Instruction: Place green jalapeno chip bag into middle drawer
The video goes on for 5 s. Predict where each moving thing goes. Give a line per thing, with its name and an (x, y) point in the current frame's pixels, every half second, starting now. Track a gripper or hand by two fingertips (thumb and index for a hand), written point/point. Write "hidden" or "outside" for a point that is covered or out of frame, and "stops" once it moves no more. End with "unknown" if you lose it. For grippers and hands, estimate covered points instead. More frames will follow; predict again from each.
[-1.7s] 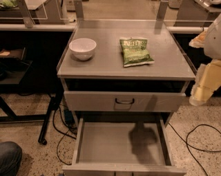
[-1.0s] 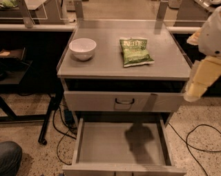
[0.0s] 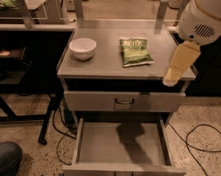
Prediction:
robot gripper with yellow fingers: (169, 84)/(168, 29) (154, 72)/(165, 31) (146, 65)/(162, 32) (141, 64)/(163, 36) (136, 61)/(164, 39) (131, 57)/(163, 40) (127, 54)/(159, 39) (124, 51)/(156, 38) (121, 49)/(153, 37) (121, 50)/(154, 39) (122, 52)/(154, 42)
human hand: outside outside outside (3, 119)/(0, 122) outside outside outside (9, 111)/(1, 111) (6, 112)/(0, 114) (15, 116)/(5, 118) (21, 119)/(8, 119)

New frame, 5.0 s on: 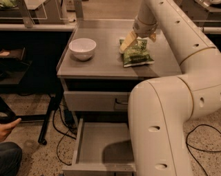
green jalapeno chip bag: (136, 52) (136, 52) (136, 52) (136, 52) (135, 51) (135, 50) (135, 50) (135, 50) (142, 46) (147, 43) (153, 40)
robot gripper with yellow fingers: (122, 52)/(154, 42) (120, 55)/(152, 45) (121, 56)/(149, 47) (123, 57)/(146, 49) (125, 56)/(141, 50) (128, 55)/(137, 51) (128, 55)/(137, 51) (128, 55)/(137, 51) (134, 50)/(143, 46) (139, 47)/(149, 43) (144, 45)/(154, 40)

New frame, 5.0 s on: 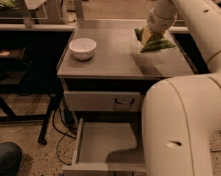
green jalapeno chip bag: (153, 40) (158, 46) (158, 50) (158, 53) (155, 59) (152, 68) (148, 85) (146, 99) (144, 106) (141, 115) (140, 122)
robot gripper with yellow fingers: (144, 45)/(154, 40) (147, 51)/(158, 46) (147, 56)/(158, 51) (147, 58)/(157, 53) (144, 65)/(154, 59) (140, 73)/(150, 68) (136, 89)/(146, 84) (133, 104)/(143, 98) (131, 111)/(141, 105) (129, 119)/(139, 113) (128, 126)/(138, 121)

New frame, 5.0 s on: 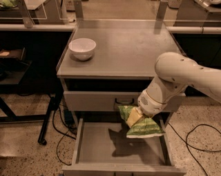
green jalapeno chip bag: (140, 122) (142, 132) (143, 138) (141, 139) (138, 142) (135, 144) (134, 144) (134, 143) (136, 143) (132, 144) (129, 146)
robot gripper with yellow fingers: (128, 126)/(138, 121) (132, 135)/(140, 130) (133, 141)/(141, 136) (131, 143)/(139, 138) (128, 144)/(136, 140) (125, 145)/(133, 141) (124, 146)/(131, 142) (125, 144)/(132, 141) (127, 143)/(133, 139) (124, 144)/(130, 141) (121, 146)/(127, 143)

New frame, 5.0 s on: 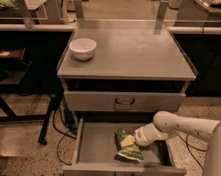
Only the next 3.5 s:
green jalapeno chip bag: (129, 146) (128, 146) (126, 148) (124, 150) stops
robot gripper with yellow fingers: (121, 146)/(127, 143) (119, 146)/(125, 143) (118, 147)/(124, 144) (116, 149)/(122, 146) (116, 150)/(122, 146) (116, 150)/(122, 147) (112, 147)/(125, 150) (109, 145)/(127, 153)

